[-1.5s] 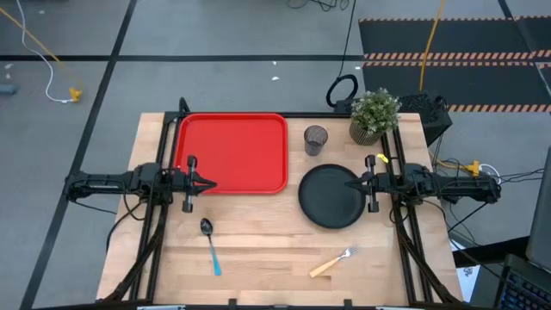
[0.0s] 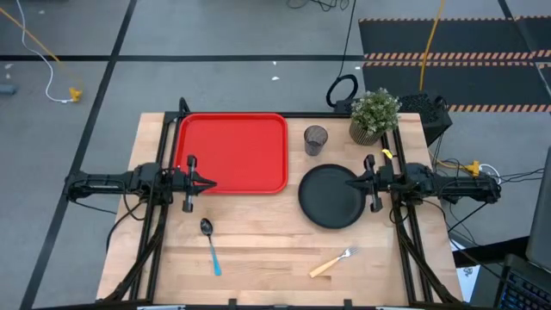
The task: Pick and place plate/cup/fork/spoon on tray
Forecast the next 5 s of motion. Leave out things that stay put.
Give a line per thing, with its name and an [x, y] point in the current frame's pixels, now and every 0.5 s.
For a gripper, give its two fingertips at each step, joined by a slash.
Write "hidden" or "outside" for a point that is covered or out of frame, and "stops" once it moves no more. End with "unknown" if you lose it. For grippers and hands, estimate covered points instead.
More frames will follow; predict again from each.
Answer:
robot's left gripper: [217, 184]/[217, 186] [217, 184]/[217, 186] [217, 184]/[217, 185] [216, 178]/[216, 179] [213, 177]/[213, 178] [211, 167]/[211, 169] [236, 173]/[236, 175] [242, 174]/[242, 176] stops
robot's right gripper: [344, 184]/[344, 184] [361, 168]/[361, 168] [363, 153]/[363, 153] [333, 147]/[333, 147] [317, 160]/[317, 160] [317, 166]/[317, 166] [322, 164]/[322, 164] [316, 152]/[317, 150] [311, 146]/[313, 138] stops

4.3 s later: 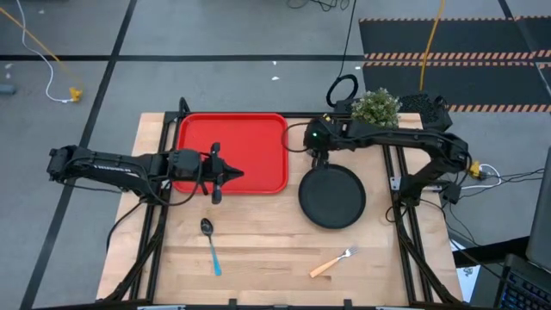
dark translucent cup: [315, 140] [315, 140] [315, 140] hidden [297, 126] [277, 108] [267, 108] [270, 119] stops
robot's right gripper: [312, 150]/[314, 139] [313, 149]/[315, 140] [314, 151]/[315, 145] [312, 145]/[312, 144] [298, 131]/[298, 130] [281, 114]/[281, 114] [268, 116]/[268, 116] [272, 128]/[272, 128] [274, 127]/[274, 126] [275, 131]/[275, 131] [274, 131]/[275, 128]

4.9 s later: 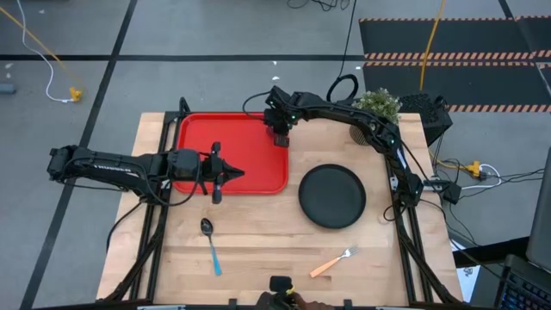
robot's left gripper: [245, 172]/[245, 174] [245, 172]/[245, 174] [245, 172]/[245, 174] [244, 175]/[244, 176] [244, 175]/[244, 177] [244, 175]/[244, 177] [244, 175]/[244, 177] [244, 175]/[244, 177] [248, 179]/[248, 181] [256, 188]/[256, 190] [257, 189]/[257, 190]
robot's right gripper: [274, 132]/[274, 130] [270, 129]/[271, 123] [266, 128]/[268, 118] [265, 129]/[266, 116] [278, 147]/[279, 134] [298, 171]/[298, 157] [315, 195]/[315, 181] [331, 216]/[332, 203] [350, 227]/[350, 214] [350, 226]/[348, 215] [351, 223]/[350, 218]

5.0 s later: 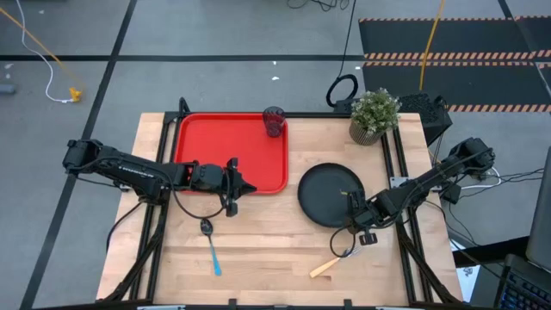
black round plate: [331, 195] [326, 197] [309, 198] [294, 196] [288, 201] [288, 207] [288, 206] [288, 201] [283, 191] [268, 184] [253, 172]
robot's left gripper: [257, 189]/[257, 190] [260, 187]/[260, 188] [262, 194]/[261, 201] [263, 199]/[259, 215] [264, 207]/[256, 222] [264, 212]/[255, 225] [262, 213]/[254, 223] [256, 219]/[256, 219] [258, 217]/[257, 218] [246, 211]/[246, 211] [239, 197]/[239, 198]
robot's right gripper: [351, 223]/[350, 218] [344, 225]/[344, 225] [332, 223]/[332, 223] [319, 220]/[319, 220] [313, 226]/[313, 226] [314, 230]/[314, 230] [314, 230]/[314, 230] [314, 229]/[314, 229] [303, 225]/[299, 216] [305, 207]/[304, 193] [310, 204]/[309, 189]

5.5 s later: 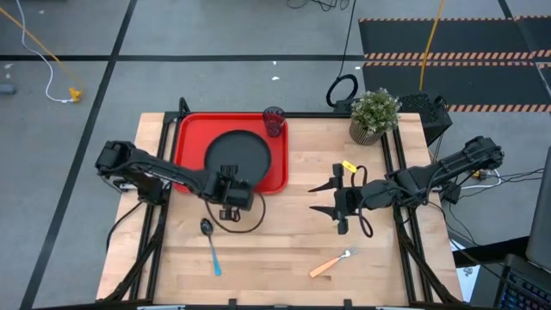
robot's left gripper: [237, 190]/[237, 190] [239, 184]/[239, 185] [243, 184]/[243, 184] [244, 182]/[243, 184] [245, 179]/[245, 186] [248, 175]/[249, 183] [259, 190]/[260, 199] [261, 213]/[262, 223] [264, 236]/[264, 247] [271, 250]/[272, 261] [277, 255]/[277, 266]
robot's right gripper: [310, 205]/[309, 190] [310, 205]/[309, 190] [310, 205]/[309, 190] [310, 205]/[309, 190] [310, 205]/[310, 190] [311, 205]/[310, 191] [317, 205]/[317, 192] [314, 220]/[313, 207] [322, 260]/[320, 247] [333, 279]/[328, 266] [340, 267]/[338, 257]

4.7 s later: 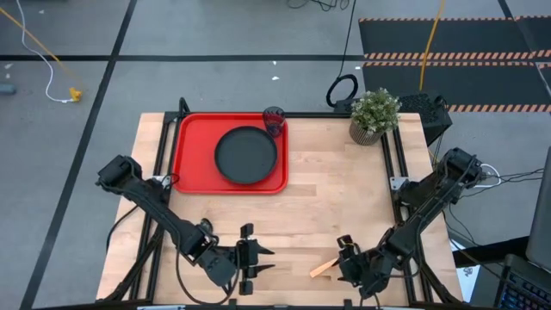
fork with pale orange handle: [333, 262] [333, 262] [333, 261] [330, 257] [322, 245] [314, 229] [309, 219] [305, 214] [303, 211] stops
robot's left gripper: [275, 254]/[275, 265] [277, 256]/[278, 267] [277, 255]/[277, 267] [280, 248]/[281, 259] [286, 226]/[288, 237] [295, 213]/[298, 231] [302, 206]/[305, 228] [305, 205]/[306, 221] [305, 204]/[306, 215] [304, 207]/[304, 211] [304, 204]/[304, 207]
robot's right gripper: [337, 278]/[332, 266] [341, 260]/[339, 250] [342, 260]/[340, 253] [340, 255]/[340, 254] [331, 243]/[331, 242] [322, 228]/[322, 227] [317, 218]/[317, 217] [312, 214]/[312, 213] [309, 209]/[309, 209] [309, 207]/[309, 207] [309, 205]/[309, 202]

